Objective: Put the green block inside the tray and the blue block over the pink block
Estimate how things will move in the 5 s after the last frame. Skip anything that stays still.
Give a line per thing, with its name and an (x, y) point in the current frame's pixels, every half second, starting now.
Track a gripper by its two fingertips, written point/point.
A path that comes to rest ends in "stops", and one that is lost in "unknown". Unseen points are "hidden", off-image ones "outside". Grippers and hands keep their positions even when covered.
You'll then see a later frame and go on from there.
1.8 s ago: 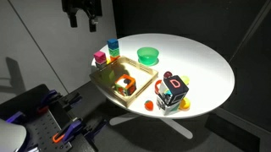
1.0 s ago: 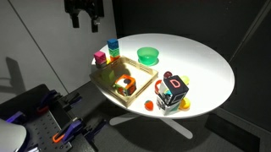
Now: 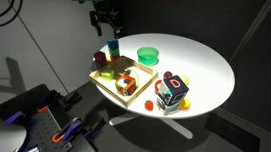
gripper: (116, 39)/(101, 36) (117, 40)/(103, 38) (117, 41)/(103, 38) (117, 40)/(103, 39) (117, 41)/(105, 39) (116, 40)/(105, 37) (116, 38)/(106, 35) (117, 40)/(108, 38) (117, 42)/(108, 40) (116, 44)/(110, 42) (113, 42)/(107, 41)

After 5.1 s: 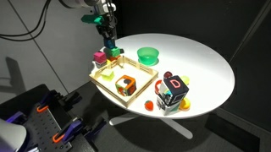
blue block: (109, 43) (106, 44) (103, 46) (101, 47) (100, 45) (98, 46) (98, 48) stops
gripper: (112, 42)/(107, 41) (109, 43)/(104, 42) (105, 47)/(99, 46) (103, 47)/(97, 46) (103, 44)/(97, 44) (102, 45)/(95, 44) (101, 47)/(94, 47) (101, 48)/(94, 48) (102, 48)/(91, 47) (104, 43)/(93, 42) (107, 39)/(96, 38)

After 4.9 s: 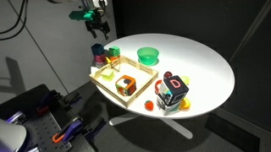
green block: (114, 52) (114, 52) (114, 52) (114, 52) (114, 52) (114, 52) (114, 51) (114, 51) (114, 51) (115, 57) (116, 63)
gripper: (107, 40)/(96, 38) (108, 38)/(98, 36) (111, 41)/(102, 39) (114, 44)/(105, 42) (117, 48)/(108, 45) (118, 49)/(110, 47) (118, 51)/(111, 49) (116, 51)/(112, 49) (117, 50)/(112, 48) (118, 53)/(112, 51) (118, 58)/(113, 56)

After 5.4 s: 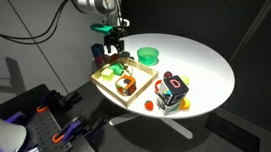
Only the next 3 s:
gripper: (119, 57)/(110, 54) (116, 48)/(106, 45) (112, 39)/(102, 37) (103, 34)/(93, 31) (90, 32)/(80, 28) (82, 26)/(71, 23) (77, 20)/(67, 18)

